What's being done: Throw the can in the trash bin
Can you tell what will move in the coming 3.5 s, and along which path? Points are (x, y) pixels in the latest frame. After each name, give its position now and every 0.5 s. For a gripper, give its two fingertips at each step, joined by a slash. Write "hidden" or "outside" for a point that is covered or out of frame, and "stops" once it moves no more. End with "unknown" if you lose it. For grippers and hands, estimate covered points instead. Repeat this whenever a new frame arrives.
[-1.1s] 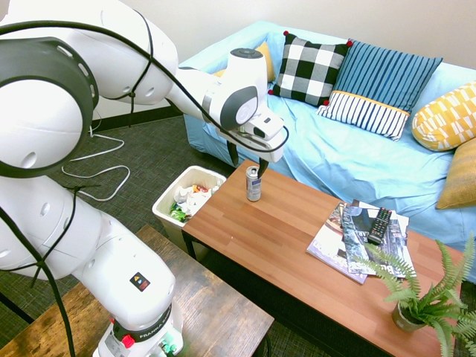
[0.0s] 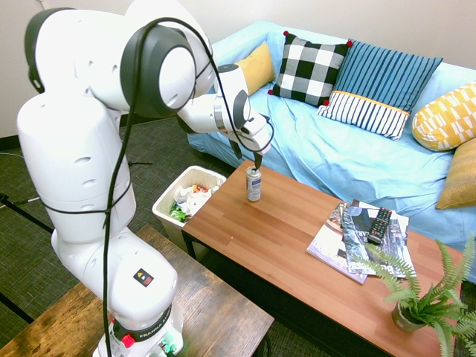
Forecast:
silver and blue drink can: (254, 184) (254, 184) (254, 184) (254, 184) (248, 175) (223, 171) (186, 173) (188, 177)
gripper: (258, 166)/(241, 157) (264, 177)/(249, 168) (262, 188)/(249, 178) (263, 188)/(250, 178) (259, 184)/(250, 178) (217, 151)/(210, 148) (191, 169)/(184, 167) (193, 176)/(187, 174)

